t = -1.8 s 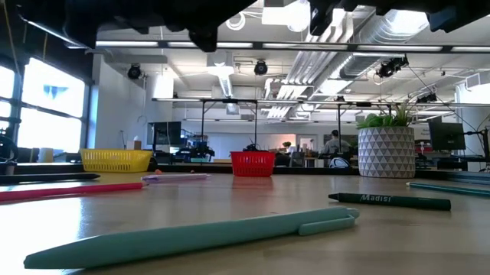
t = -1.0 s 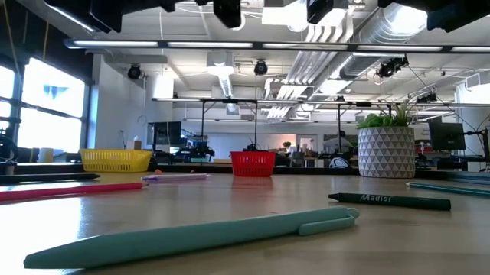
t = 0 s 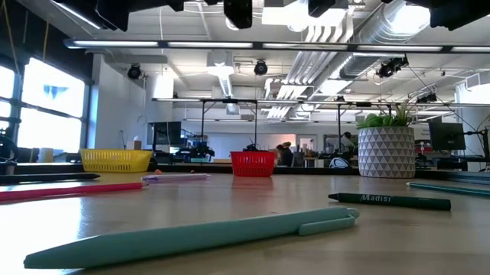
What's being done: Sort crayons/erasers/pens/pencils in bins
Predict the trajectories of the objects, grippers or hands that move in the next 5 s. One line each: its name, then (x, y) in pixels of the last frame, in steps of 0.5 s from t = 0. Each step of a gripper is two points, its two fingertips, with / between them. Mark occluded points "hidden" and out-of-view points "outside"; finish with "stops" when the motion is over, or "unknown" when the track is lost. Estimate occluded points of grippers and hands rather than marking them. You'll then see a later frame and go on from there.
robot's left gripper: outside outside outside outside (243, 48)/(243, 48) outside outside outside outside outside outside
robot's right gripper: outside outside outside outside outside (272, 12)/(272, 13) (273, 14)/(273, 14) (273, 15)/(273, 15) (273, 21)/(273, 21) (273, 21)/(273, 21) (287, 40)/(287, 40)

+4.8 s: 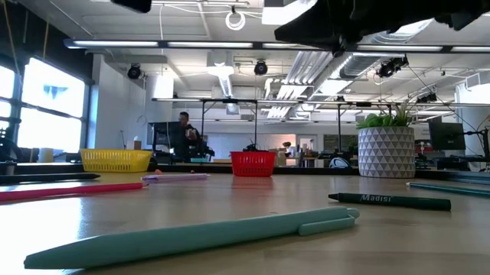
robot's right gripper: (276, 35)/(276, 35) (339, 15)/(339, 15) (441, 118)/(445, 118) (443, 182)/(455, 180) (450, 192)/(453, 192) (479, 161)/(480, 161) outside outside outside outside outside

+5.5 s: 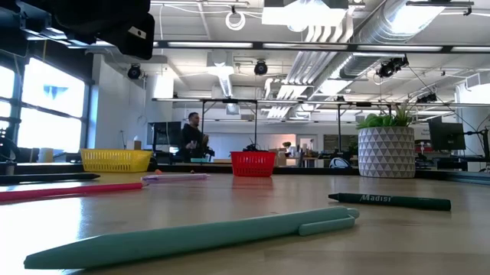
robot's left gripper: outside (155, 38)/(154, 38) (154, 43)/(153, 42) (160, 65)/(159, 65) (160, 69)/(160, 69) (159, 79)/(159, 79) stops
robot's right gripper: outside outside outside (160, 20)/(160, 20) (48, 34)/(48, 34) (136, 53)/(136, 53) (280, 80)/(280, 80) (357, 67)/(356, 68) (417, 175)/(411, 172) (409, 201)/(404, 197) (404, 211)/(402, 210)

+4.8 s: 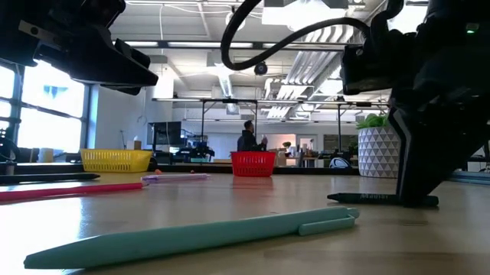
dark green crayon: (383, 199) (367, 189) (303, 146) (267, 130) (261, 138) (253, 154) hidden hidden hidden hidden hidden
robot's left gripper: (159, 79)/(159, 79) (162, 79)/(162, 79) (165, 82)/(165, 82) (171, 83)/(170, 83) (173, 83)/(172, 83) (173, 83)/(173, 83) (173, 81)/(173, 81) (146, 83)/(146, 82) (138, 79)/(138, 79) (135, 94)/(135, 94) (117, 126)/(117, 126)
robot's right gripper: (413, 219)/(409, 214) (367, 195)/(367, 195) (311, 147)/(312, 147) (273, 131)/(274, 131) (262, 142)/(263, 141) (252, 154)/(253, 154) (257, 142)/(262, 140) (232, 111)/(232, 111) (261, 84)/(261, 84) (278, 45)/(278, 45) (282, 49)/(282, 49)

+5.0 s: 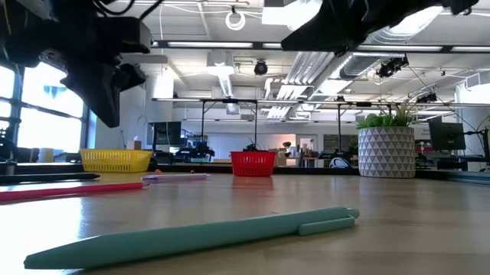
red plastic basket: (253, 163) (253, 163) (253, 163) (253, 163) (253, 163) (253, 163) (254, 163) (260, 163) (265, 163) stops
robot's left gripper: (117, 126)/(117, 126) (188, 122)/(188, 122) (207, 140)/(209, 140) (200, 144)/(207, 143) (225, 131)/(226, 131) (228, 111)/(228, 111) (210, 105)/(210, 105) (206, 103)/(206, 103) stops
robot's right gripper: (282, 49)/(282, 49) (272, 78)/(272, 78) (275, 85)/(275, 85) (285, 100)/(285, 100) (282, 98)/(282, 98) (257, 121)/(257, 121) (255, 160)/(256, 160) (259, 171)/(261, 170) (262, 172)/(263, 172) (261, 163)/(262, 163) (266, 119)/(266, 119)

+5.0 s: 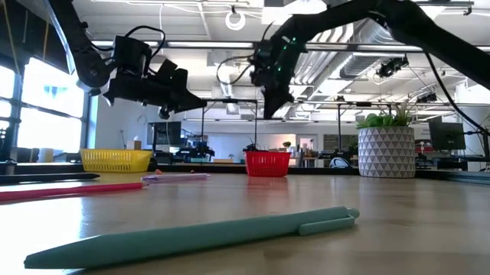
dark green crayon: (269, 119) (227, 126) (207, 132) (191, 121) (181, 126) (190, 135) (202, 94) (202, 73) (199, 66) (199, 62) (189, 74)
robot's left gripper: (206, 105)/(206, 105) (208, 104)/(208, 104) (208, 105)/(208, 105) (186, 91)/(187, 86) (175, 88)/(177, 81) (173, 92)/(175, 85) (189, 78)/(188, 70) (206, 54)/(204, 45) (208, 51)/(206, 45) (207, 48)/(207, 47) (207, 59)/(207, 58)
robot's right gripper: (266, 119)/(266, 119) (222, 115)/(222, 115) (207, 131)/(207, 131) (186, 120)/(186, 120) (181, 123)/(181, 123) (187, 145)/(187, 145) (208, 74)/(208, 74) (201, 66)/(201, 66) (200, 58)/(200, 58) (199, 55)/(200, 58) (199, 68)/(203, 77)

